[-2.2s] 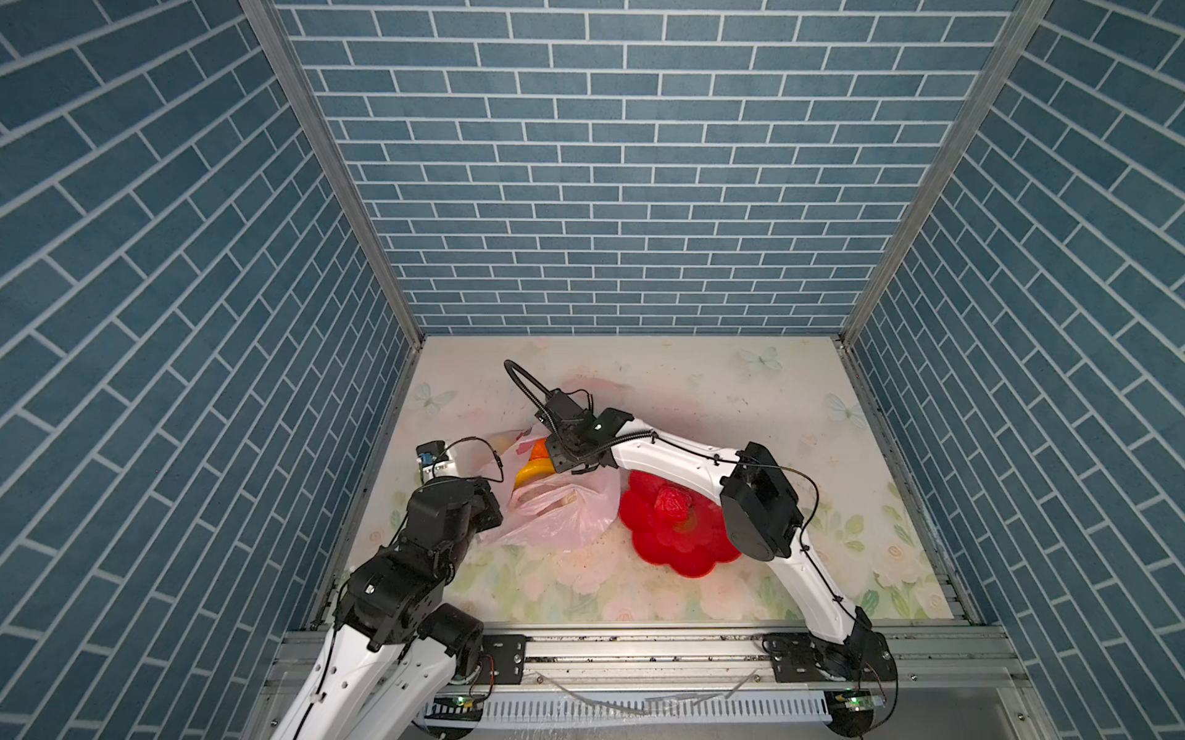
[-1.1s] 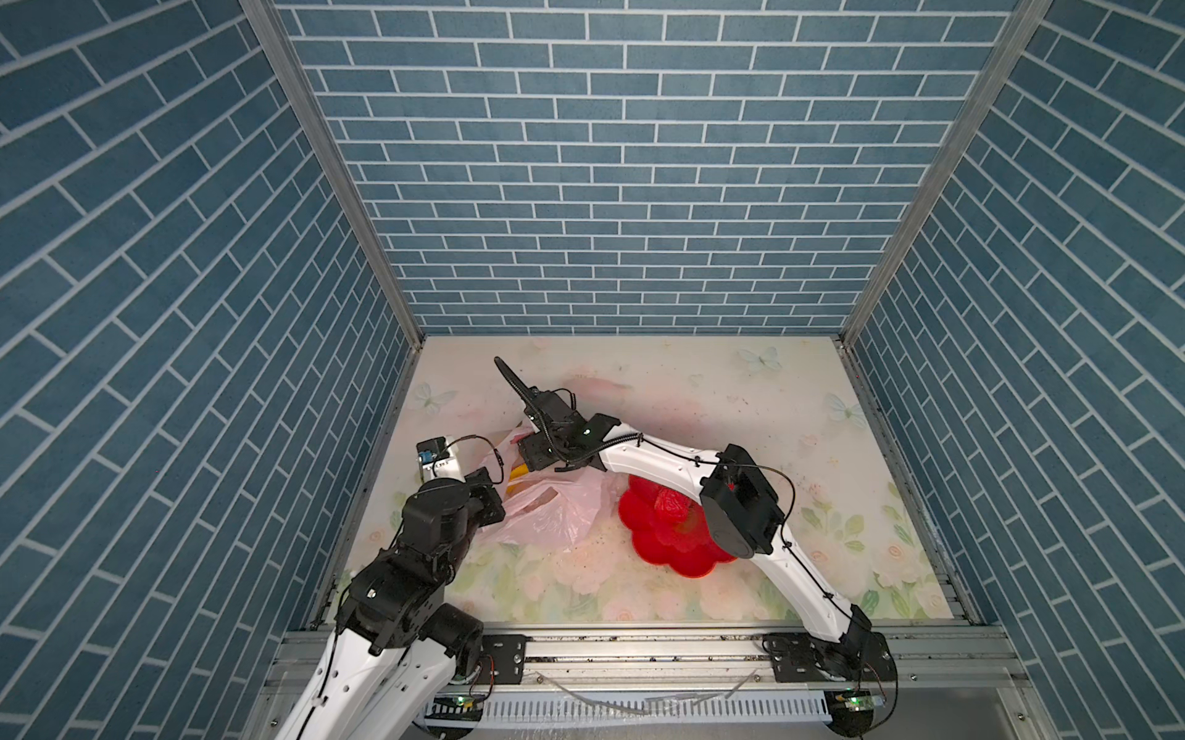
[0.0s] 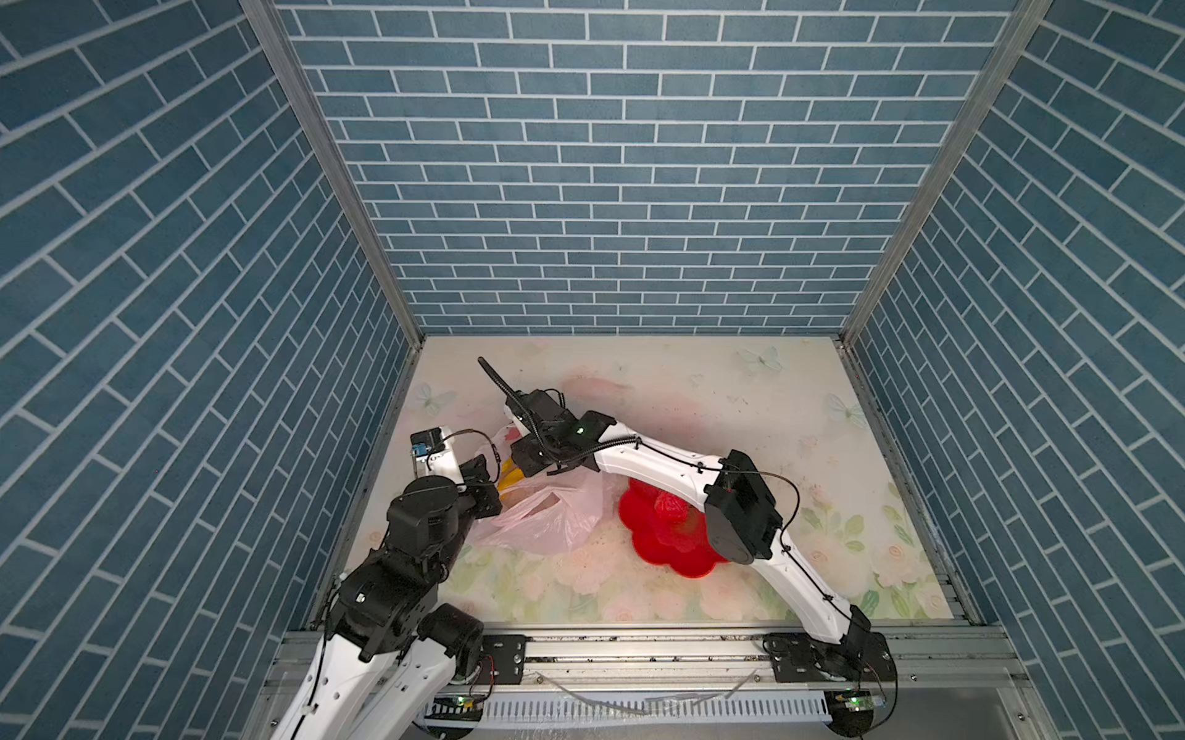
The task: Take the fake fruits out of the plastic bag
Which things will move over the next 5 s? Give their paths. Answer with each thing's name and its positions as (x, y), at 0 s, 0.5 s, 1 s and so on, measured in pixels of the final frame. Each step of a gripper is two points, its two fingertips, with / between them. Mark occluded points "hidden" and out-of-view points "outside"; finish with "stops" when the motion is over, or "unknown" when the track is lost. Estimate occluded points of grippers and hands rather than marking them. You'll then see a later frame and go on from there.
pink plastic bag: (542, 488) (542, 488) (542, 490) (542, 489) (542, 488) (547, 485) (554, 474) (566, 476) stops
orange fake fruit: hidden (509, 466) (509, 468) (508, 471) (507, 472) (525, 459) (535, 444) (536, 448) (541, 459) stops
robot's left gripper: (483, 458)/(484, 458) (488, 454)/(489, 454) (476, 474)/(477, 473) (473, 478)/(474, 477) (473, 478)/(473, 478) (477, 483)/(478, 483) (486, 474)/(487, 473) (483, 461)/(485, 461) (490, 470)/(491, 469) (495, 469)/(496, 469) (502, 467)/(503, 467)
robot's right gripper: (511, 461)/(526, 451) (517, 465)/(537, 450) (537, 493)/(556, 470) (552, 508)/(567, 483) (540, 507)/(554, 482) (554, 485)/(556, 483) (602, 456)/(605, 455) (636, 469)/(640, 468) (643, 487)/(649, 487) (612, 481)/(639, 479) (599, 506)/(632, 499)

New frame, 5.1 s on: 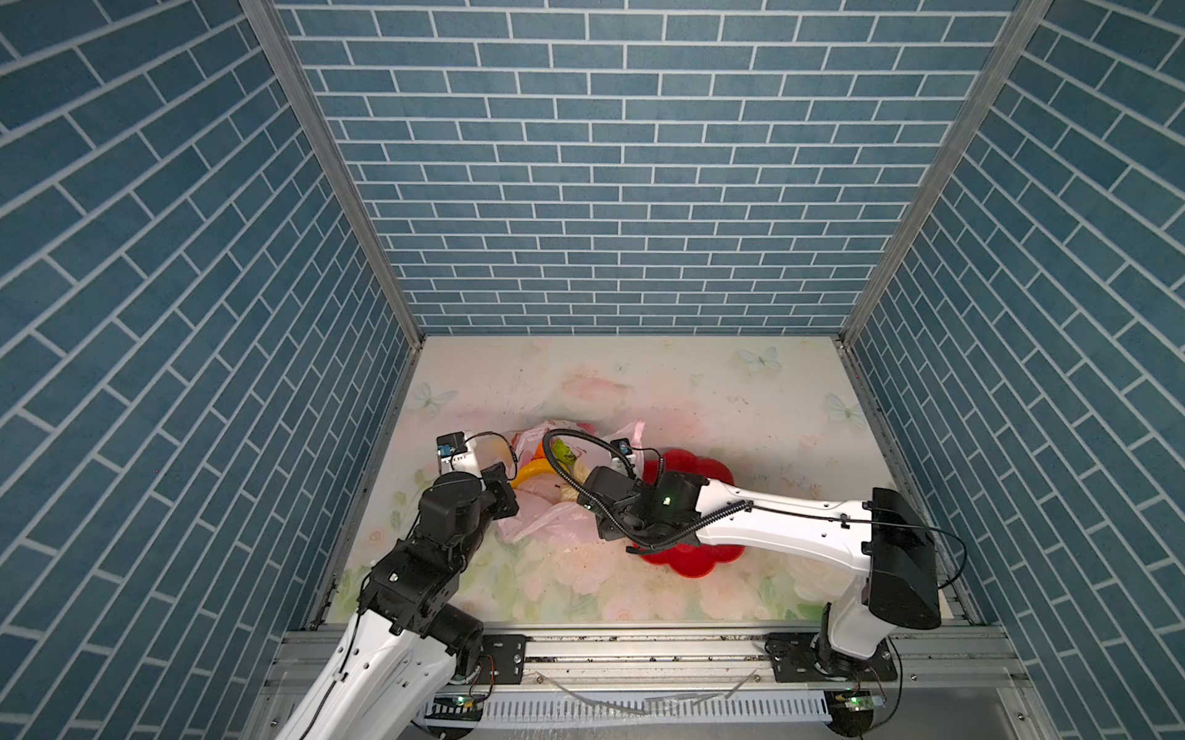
robot's left gripper: (503, 466)/(504, 465) (506, 467)/(507, 467) (510, 473)/(511, 473) (510, 475)/(511, 475) (504, 488)/(505, 488) (506, 494)/(506, 494) stops
robot's right gripper: (601, 511)/(635, 503) (601, 534)/(632, 522) (554, 486)/(569, 479) (575, 495)/(587, 490) (582, 547)/(593, 542) (562, 508)/(581, 500) (559, 502)/(586, 489) (559, 509)/(592, 494) (563, 502)/(586, 492) (560, 496)/(583, 487) (556, 478)/(579, 469)

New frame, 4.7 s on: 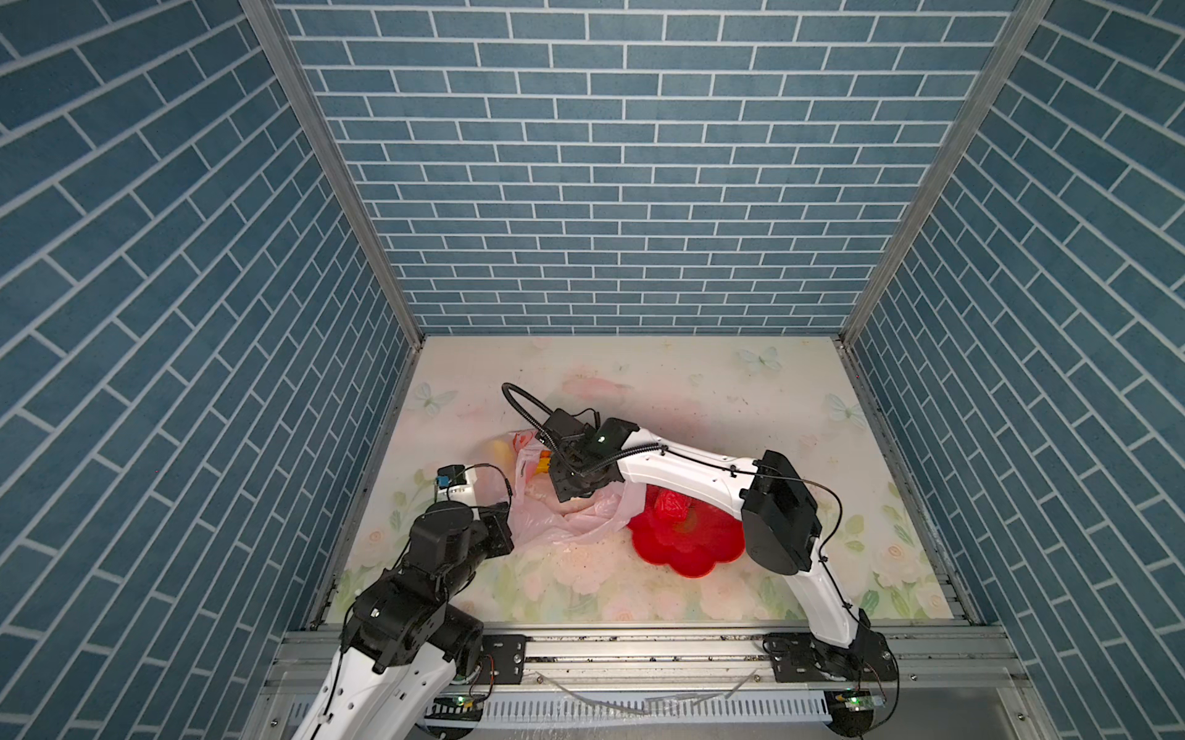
beige fake pear: hidden hidden hidden (670, 417) hidden hidden hidden (707, 508) stops
robot's left gripper: (507, 506)/(508, 506) (506, 488)/(507, 488) (510, 468)/(511, 468) (510, 466)/(511, 466) (509, 468)/(510, 468) (508, 468)/(509, 468) stops
robot's right gripper: (558, 487)/(580, 479) (559, 476)/(581, 466) (590, 450)/(614, 440) (675, 427)/(700, 424) (695, 485)/(720, 484) (697, 500)/(721, 500) (694, 503)/(721, 504) (694, 493)/(728, 493) (628, 421)/(655, 412) (554, 468)/(572, 457) (547, 479)/(564, 470)

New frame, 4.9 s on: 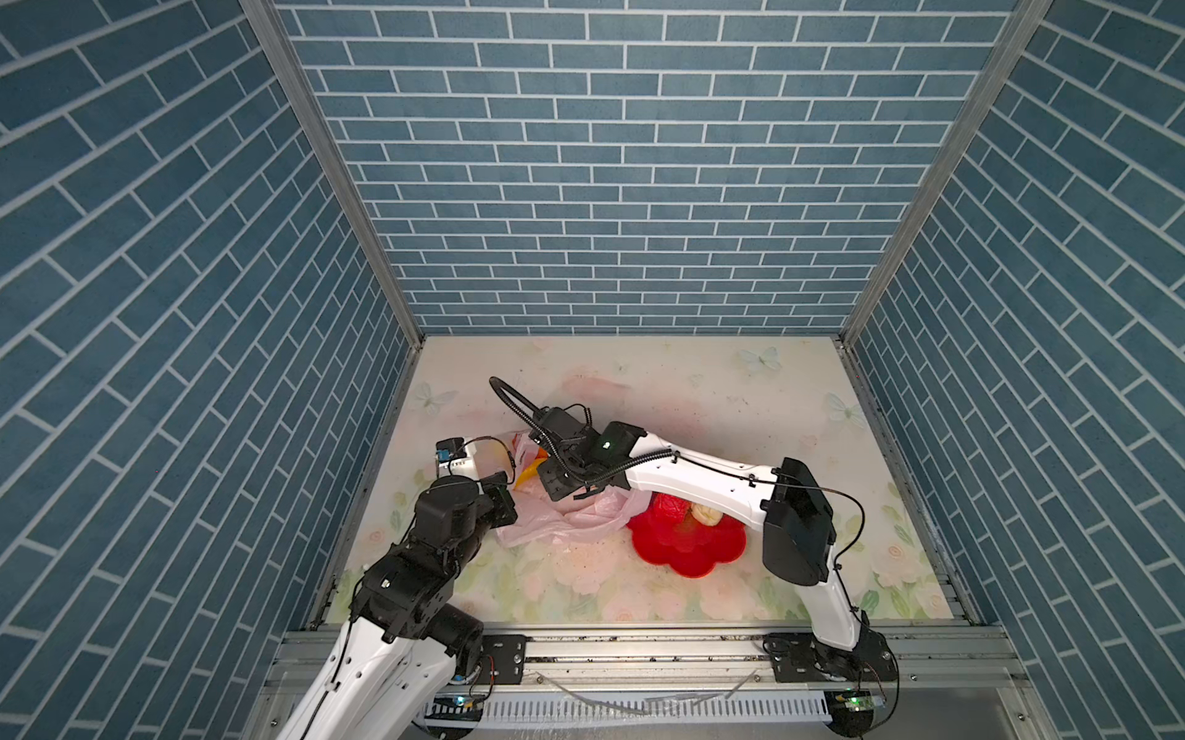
green fake fruit: hidden hidden hidden hidden hidden hidden hidden hidden (611, 425) (673, 429) hidden
robot's right gripper: (545, 479)/(562, 470) (560, 467)/(579, 459) (555, 455)/(583, 446) (557, 446)/(588, 439) (555, 438)/(587, 434) (561, 431)/(583, 430) (560, 435)/(582, 433) (551, 443)/(575, 438) (578, 440)/(604, 433) (659, 421)/(687, 416) (714, 457)/(741, 456)

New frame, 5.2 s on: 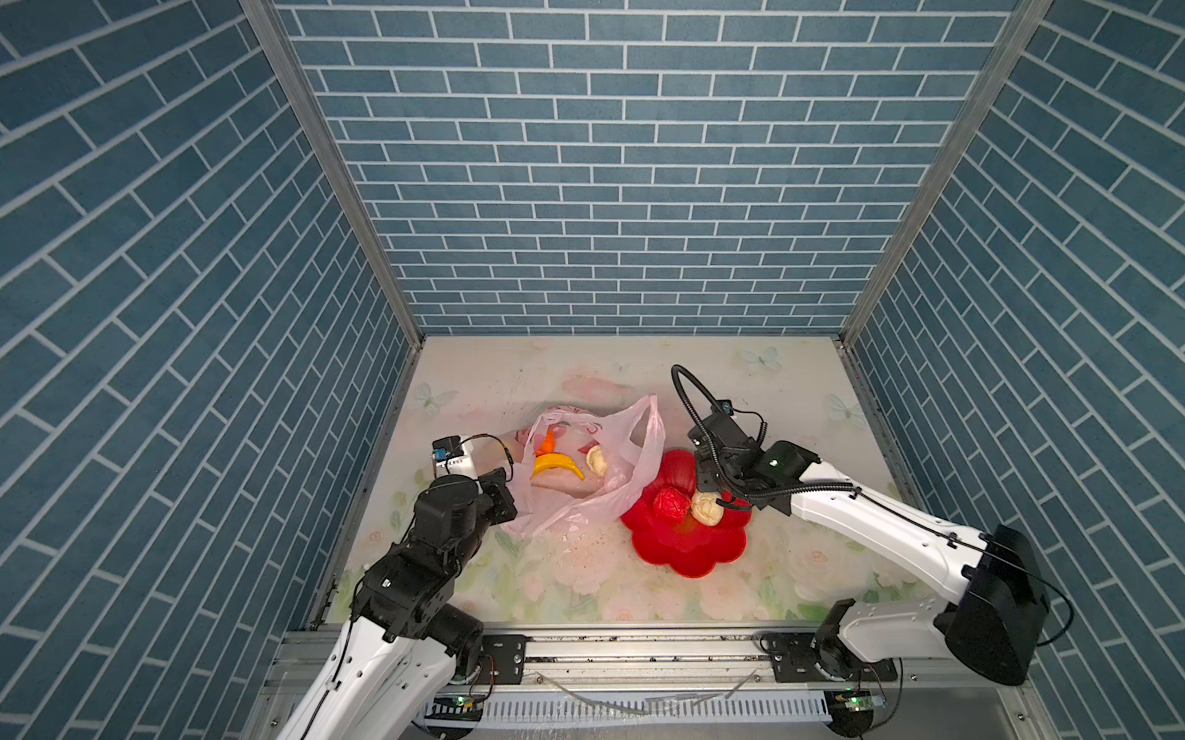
robot's left gripper: (503, 471)/(504, 471) (500, 473)/(501, 473) (499, 475)/(500, 475) (498, 476)/(499, 476) (496, 477)/(498, 476) (492, 474)/(494, 474) (489, 474)/(490, 474) (480, 476)/(482, 475) (472, 475)/(474, 474) (476, 477)/(478, 476) (485, 483)/(486, 482)
robot's right gripper: (700, 464)/(726, 463) (676, 474)/(700, 472) (671, 476)/(694, 474) (670, 477)/(693, 475) (667, 476)/(697, 475) (683, 467)/(713, 462) (586, 433)/(612, 422) (543, 456)/(569, 443) (539, 465)/(566, 453) (533, 450)/(562, 442) (524, 440)/(554, 437)

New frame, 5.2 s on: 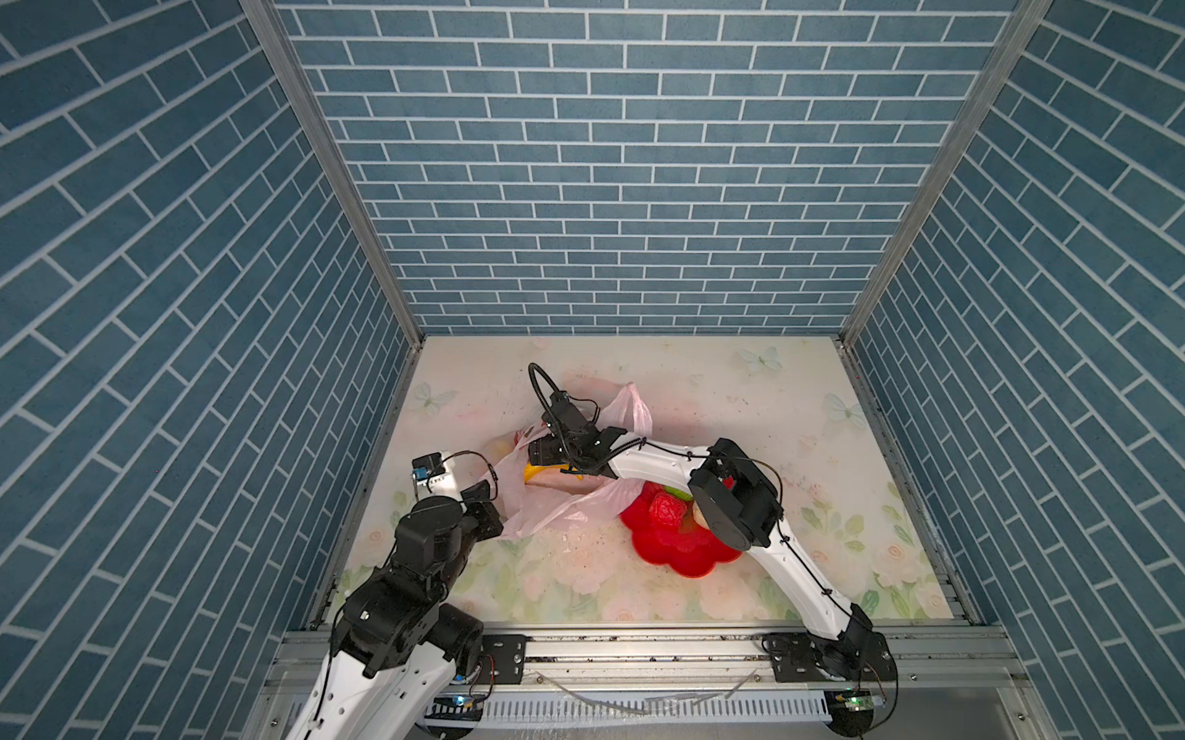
orange fake fruit: hidden hidden hidden (539, 451) (546, 471) (575, 465) (624, 469) hidden hidden hidden hidden
robot's left gripper: (486, 484)/(488, 484) (488, 485)/(489, 485) (483, 484)/(484, 483) (476, 481)/(477, 481) (484, 476)/(486, 476) (494, 469)/(496, 469) stops
robot's right gripper: (526, 446)/(556, 444) (530, 442)/(553, 441) (534, 444)/(555, 442) (527, 460)/(549, 455) (541, 486)/(564, 476) (563, 478)/(587, 466) (621, 480)/(646, 469) (664, 512)/(690, 503) (680, 537)/(706, 532) (681, 548)/(707, 543) (678, 552)/(709, 547)

